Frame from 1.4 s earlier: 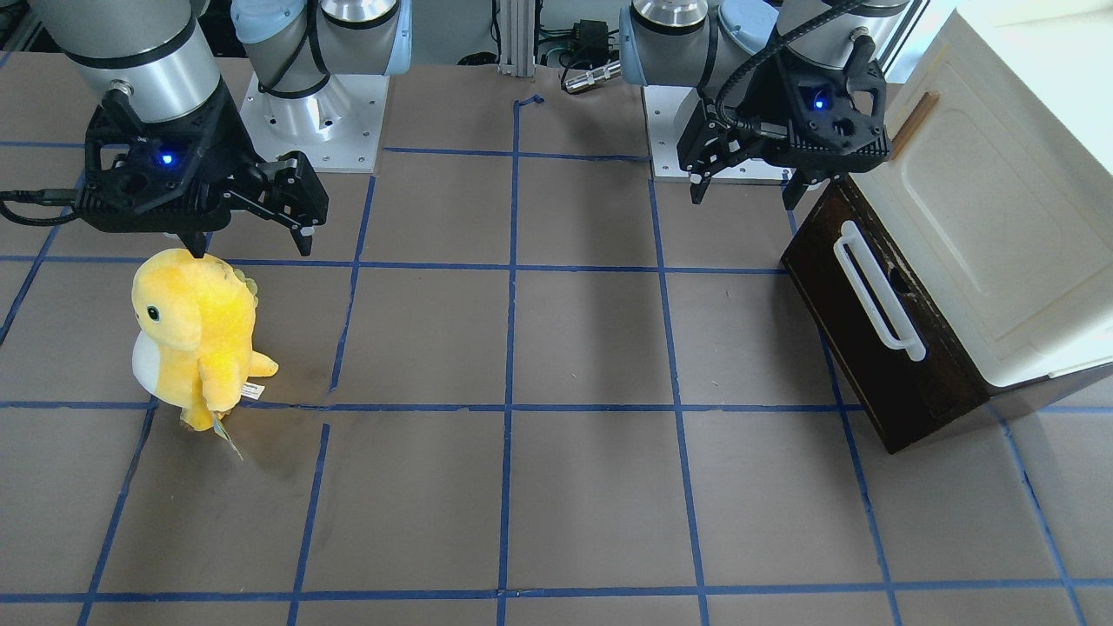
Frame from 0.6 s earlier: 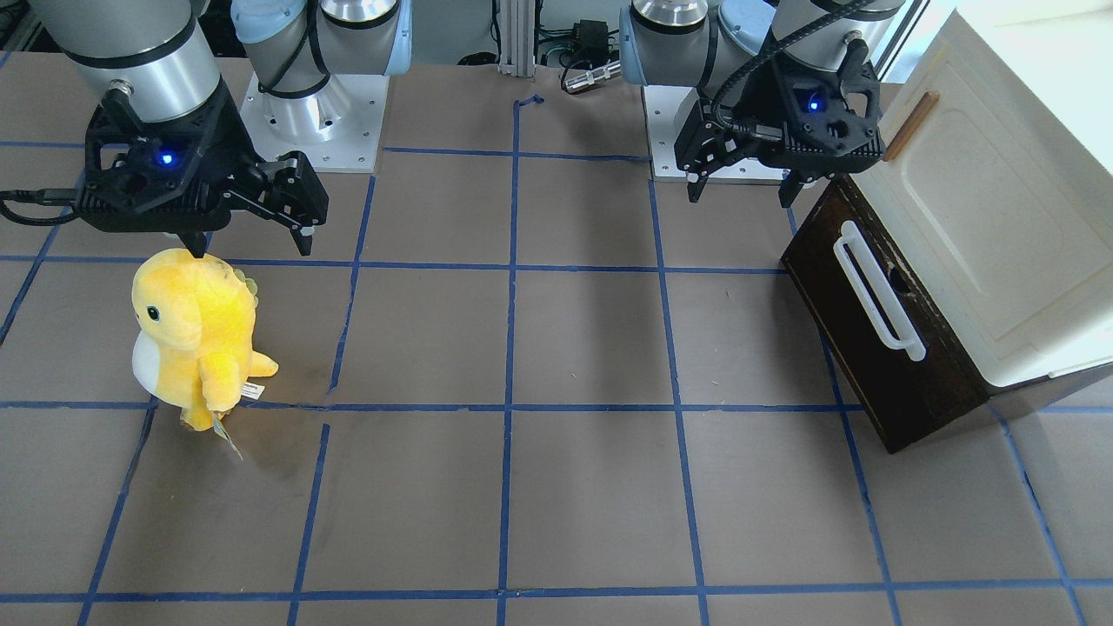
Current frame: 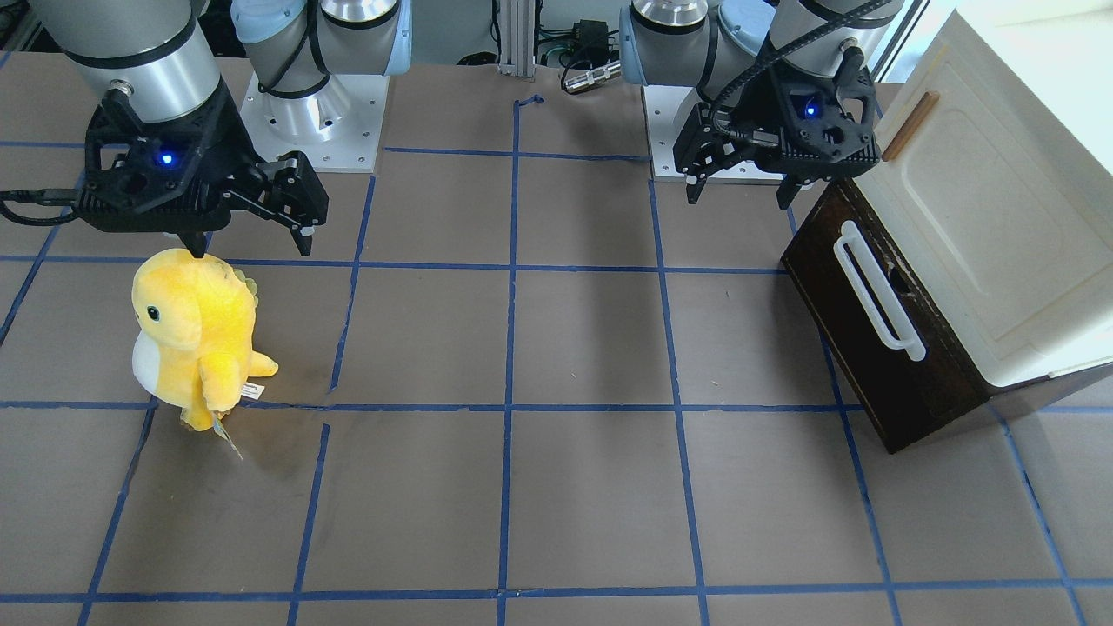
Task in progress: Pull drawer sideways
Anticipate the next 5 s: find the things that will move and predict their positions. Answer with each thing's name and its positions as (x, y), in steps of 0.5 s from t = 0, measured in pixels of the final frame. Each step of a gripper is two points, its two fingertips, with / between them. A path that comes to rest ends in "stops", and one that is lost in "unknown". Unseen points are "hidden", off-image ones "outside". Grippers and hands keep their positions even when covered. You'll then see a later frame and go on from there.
robot's left gripper: (775, 203)/(693, 200) (792, 214)/(712, 221) (797, 231)/(725, 248) (825, 245)/(761, 264) (859, 263)/(799, 278) (874, 276)/(819, 293) (878, 280)/(829, 295) (879, 282)/(833, 297) (884, 283)/(839, 297) (884, 286)/(850, 297) (888, 289)/(861, 298)

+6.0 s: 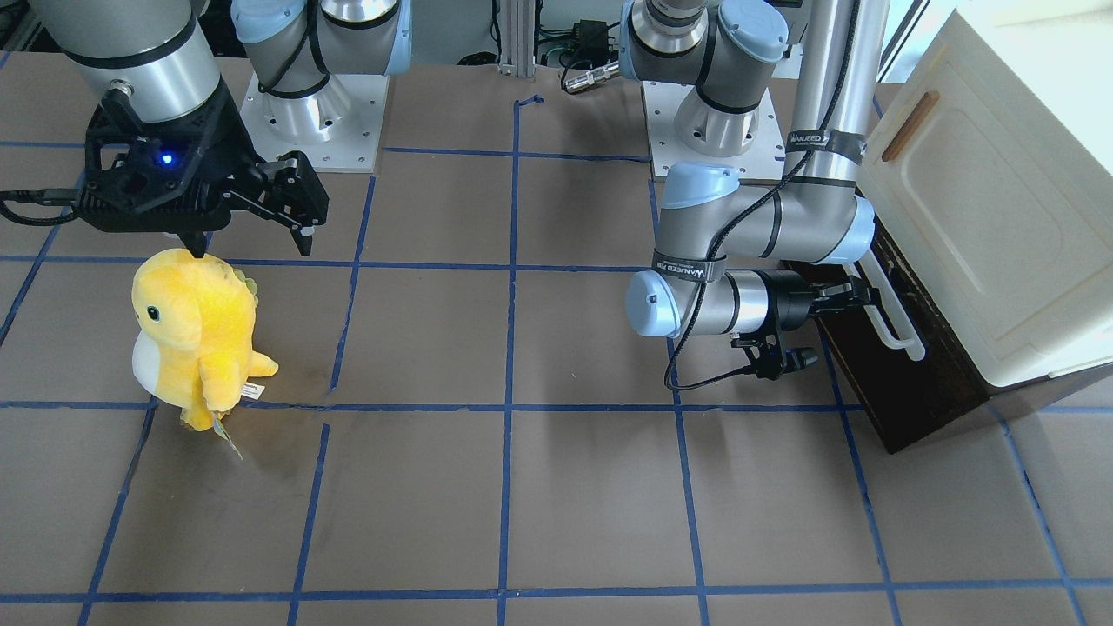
dark brown drawer with white handle: (932, 299) (928, 300) (924, 301) (921, 301) (914, 302) (906, 303) (900, 304) (895, 305) (889, 306) (885, 307) (880, 308)
robot's left gripper: (878, 293)/(867, 297) (876, 293)/(865, 297) (869, 295)/(858, 300) (866, 296)/(855, 300) (859, 298)/(848, 302) (852, 299)/(842, 303) (845, 298)/(834, 302) (837, 298)/(826, 302) (836, 299)/(825, 303) (830, 300)/(820, 305) (824, 302)/(814, 306)

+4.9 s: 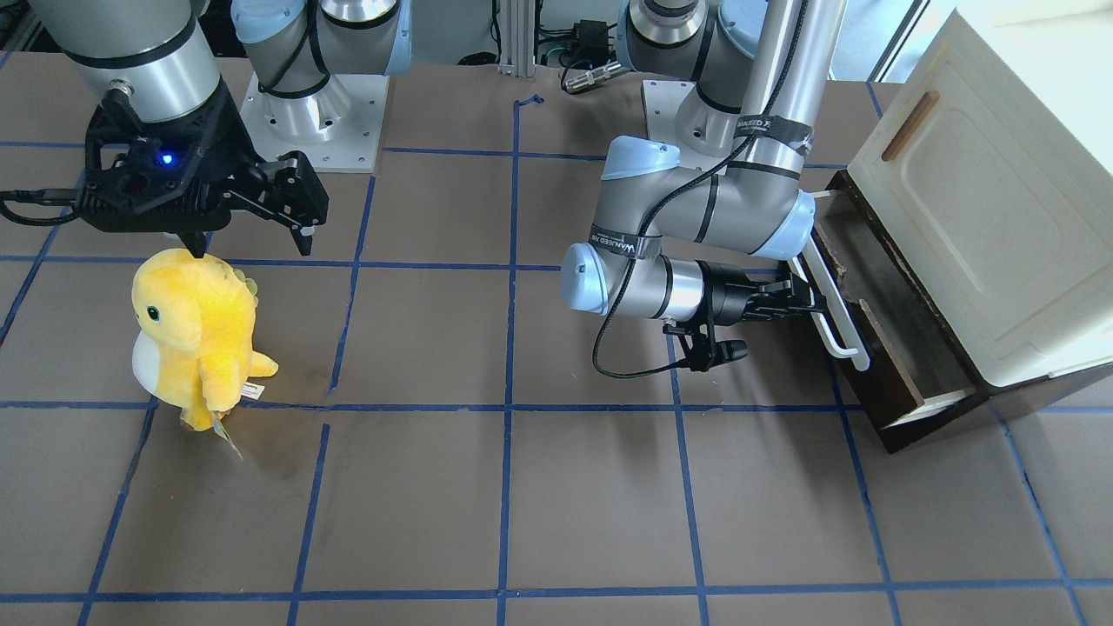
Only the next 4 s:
robot's left gripper: (826, 301)/(816, 305) (819, 302)/(808, 306) (814, 302)/(804, 307) (815, 301)/(800, 307) (824, 288)/(777, 308) (811, 278)/(751, 296) (802, 238)/(725, 254) (785, 220)/(704, 230) (785, 220)/(706, 227)

